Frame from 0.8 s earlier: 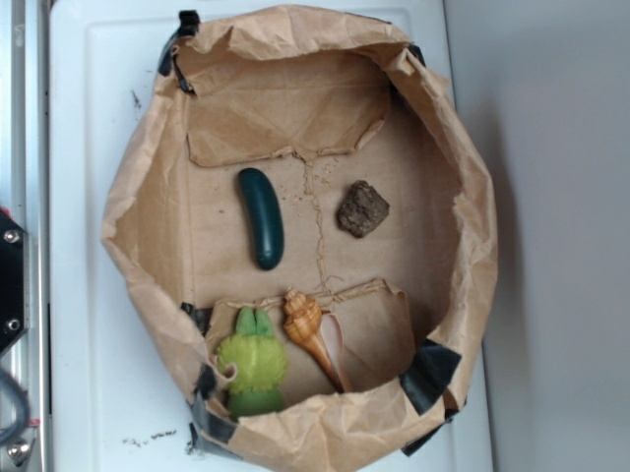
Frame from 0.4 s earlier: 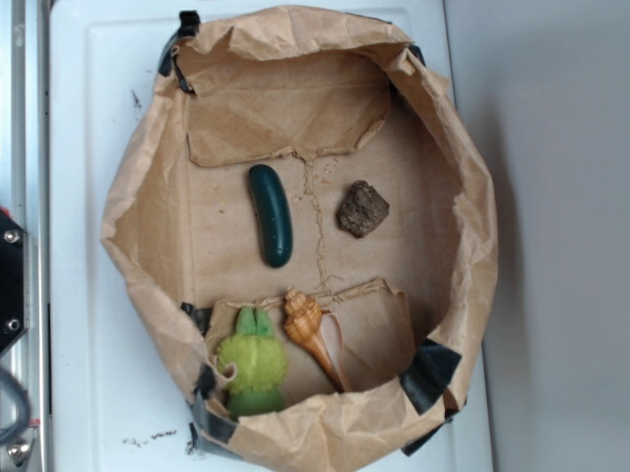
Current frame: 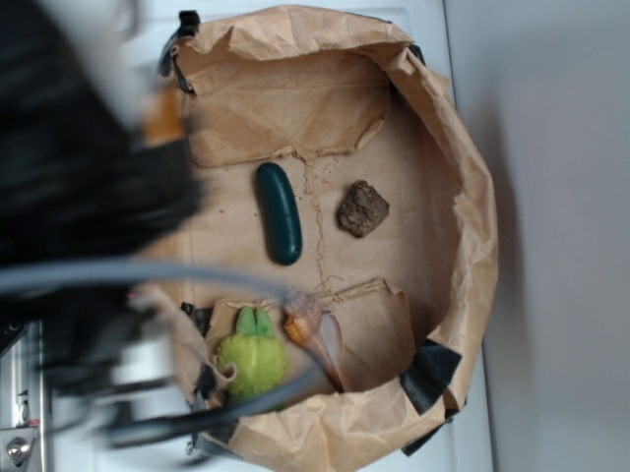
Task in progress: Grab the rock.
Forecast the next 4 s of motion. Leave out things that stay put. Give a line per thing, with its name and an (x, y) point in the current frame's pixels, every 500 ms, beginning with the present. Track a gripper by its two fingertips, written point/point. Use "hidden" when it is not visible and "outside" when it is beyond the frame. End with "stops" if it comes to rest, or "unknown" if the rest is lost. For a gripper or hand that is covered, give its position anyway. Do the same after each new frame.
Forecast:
black robot gripper: (84, 305)/(84, 187) (211, 272)/(211, 166) (320, 252)/(319, 162) (364, 246)/(362, 162) (369, 245)/(366, 171) (374, 243)/(370, 179) (374, 238)/(370, 181) (374, 233)/(370, 182) (374, 230)/(370, 183)

